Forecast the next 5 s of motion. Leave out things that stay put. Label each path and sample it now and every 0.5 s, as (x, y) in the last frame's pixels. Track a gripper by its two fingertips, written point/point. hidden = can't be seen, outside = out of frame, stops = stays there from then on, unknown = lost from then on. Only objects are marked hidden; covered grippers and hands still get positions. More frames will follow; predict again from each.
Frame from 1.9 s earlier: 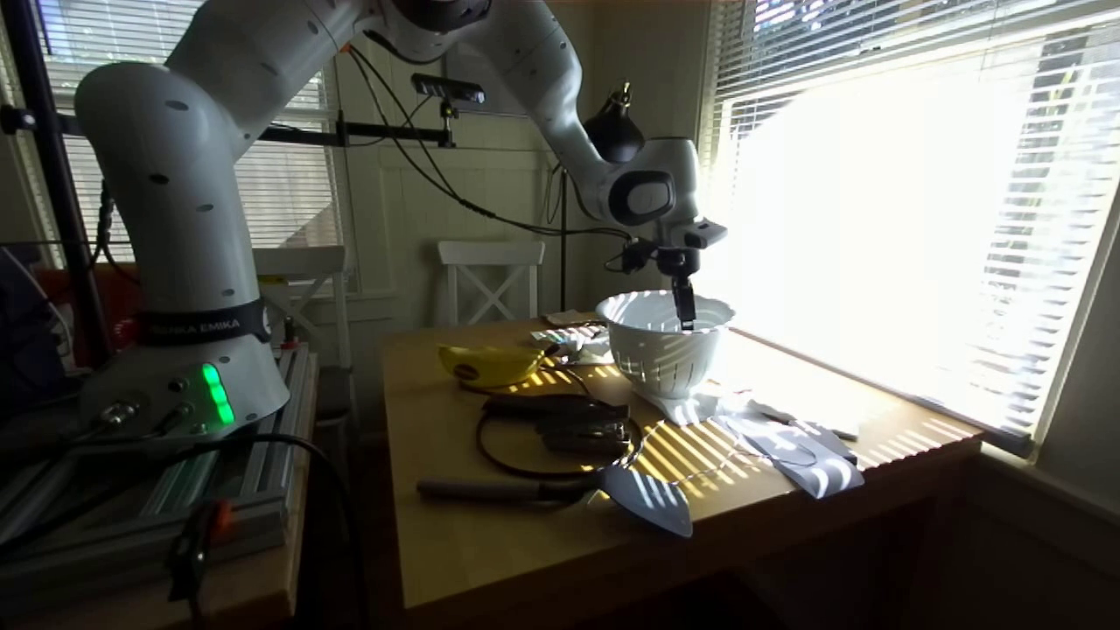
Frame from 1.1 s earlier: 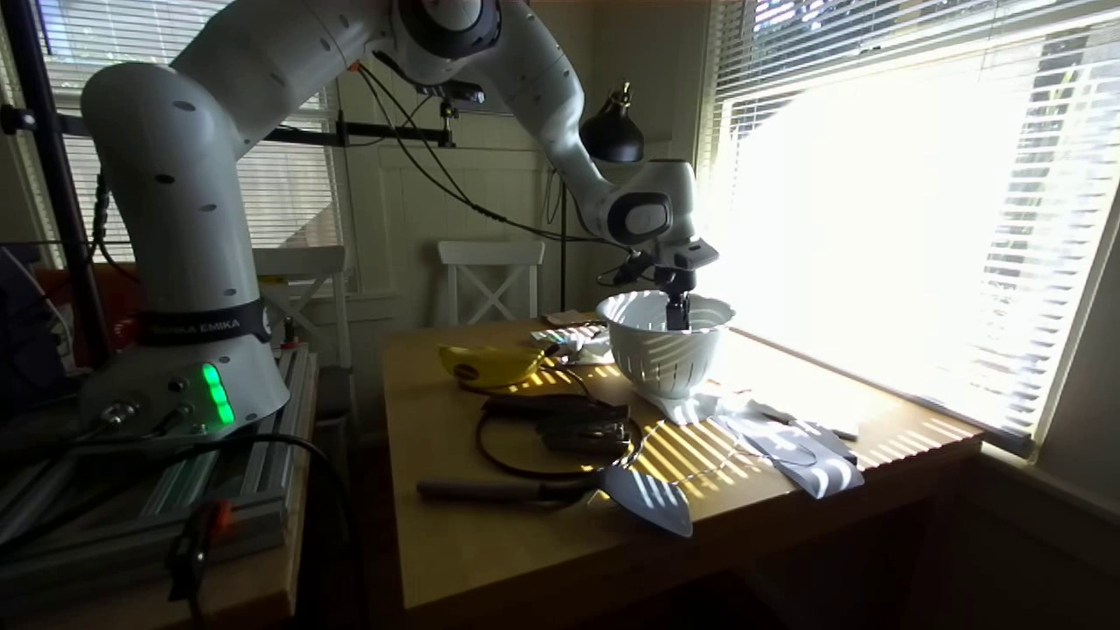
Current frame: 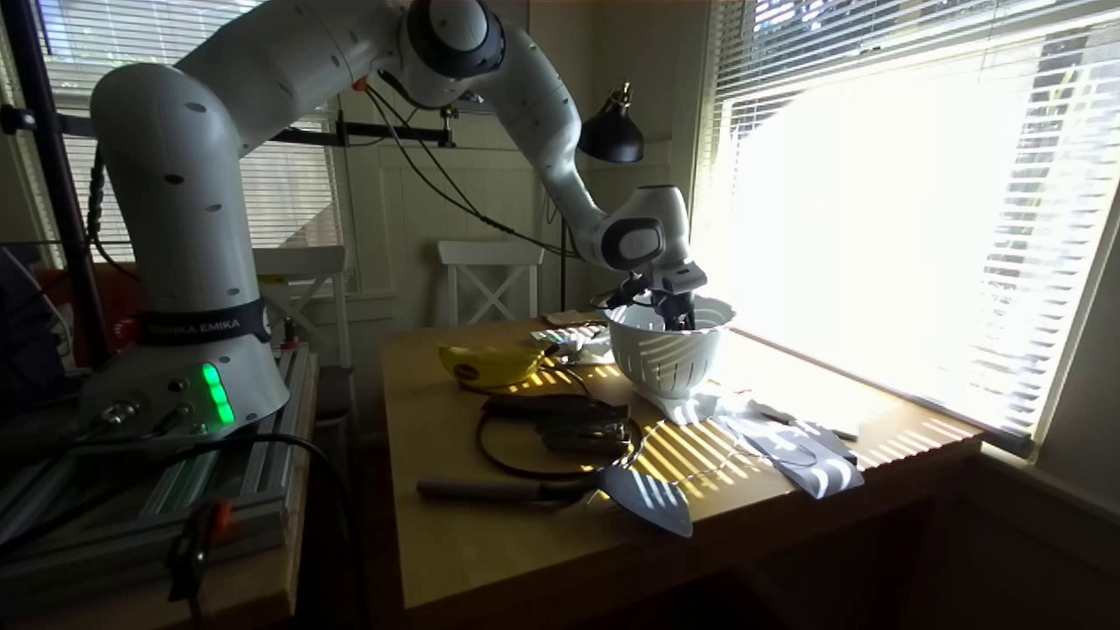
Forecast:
gripper: (678, 373)/(687, 359) (683, 368)/(685, 365) (682, 365)/(682, 365) (669, 328)/(669, 328) (651, 305)/(651, 305) (645, 317)/(644, 313) (657, 331)/(656, 318) (666, 340)/(666, 322) (683, 341)/(679, 320) (687, 321)/(683, 299) (682, 336)/(682, 317)

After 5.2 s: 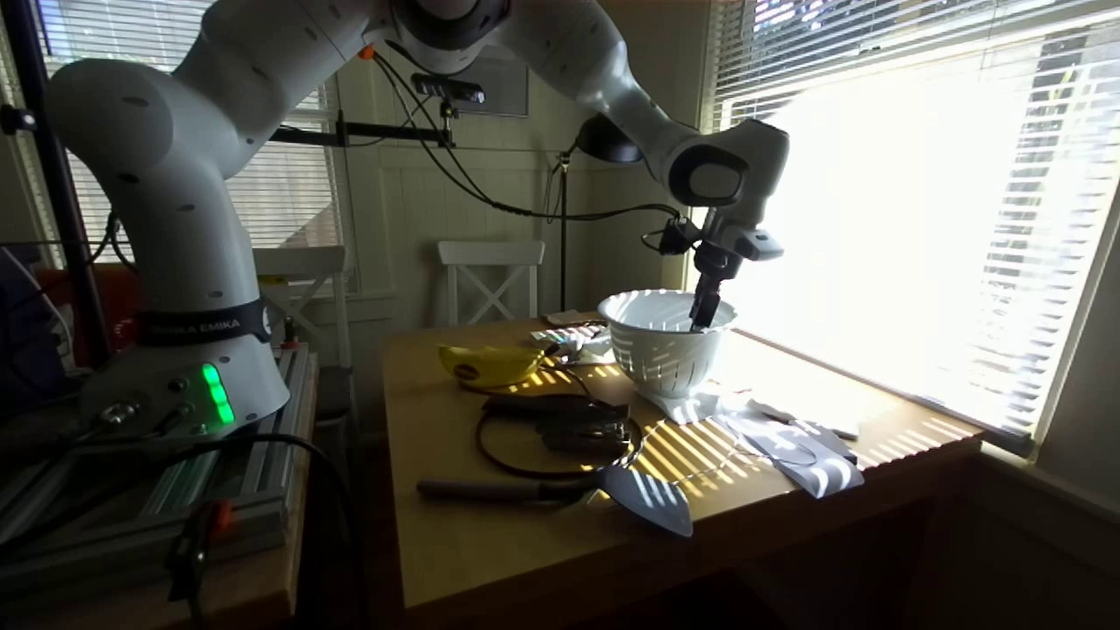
gripper: (692, 341)/(693, 320) (702, 335)/(705, 316) (708, 329)/(709, 312) (710, 330)/(710, 312) (671, 314)/(665, 297) (677, 316)/(671, 299) (693, 329)/(688, 311) (692, 350)/(690, 333) (680, 371)/(680, 360) (690, 365)/(690, 360) (697, 304)/(696, 298)

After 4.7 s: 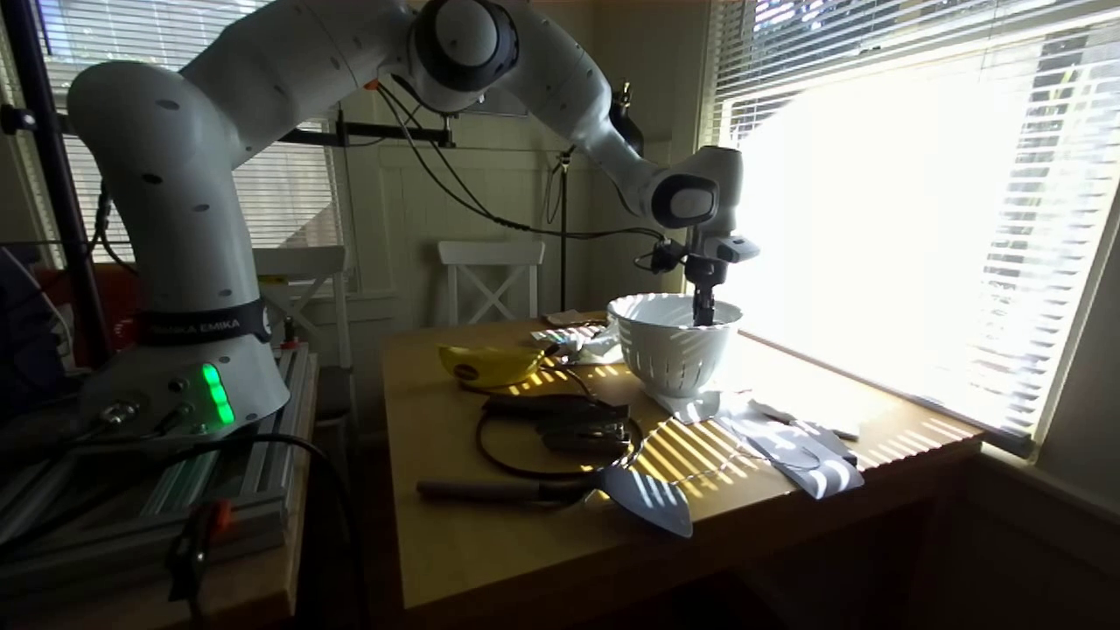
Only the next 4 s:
small dark shiny object: hidden (707, 263) (676, 244) (603, 264) (539, 280) (529, 308) (535, 336) (543, 364) (541, 375)
gripper: (698, 342)/(698, 337) (697, 273)/(695, 267) (671, 252)/(667, 244) (594, 272)/(589, 262) (535, 292)/(529, 284) (518, 316)/(511, 308) (535, 346)/(526, 341) (536, 374)/(528, 370) (535, 394)/(525, 388)

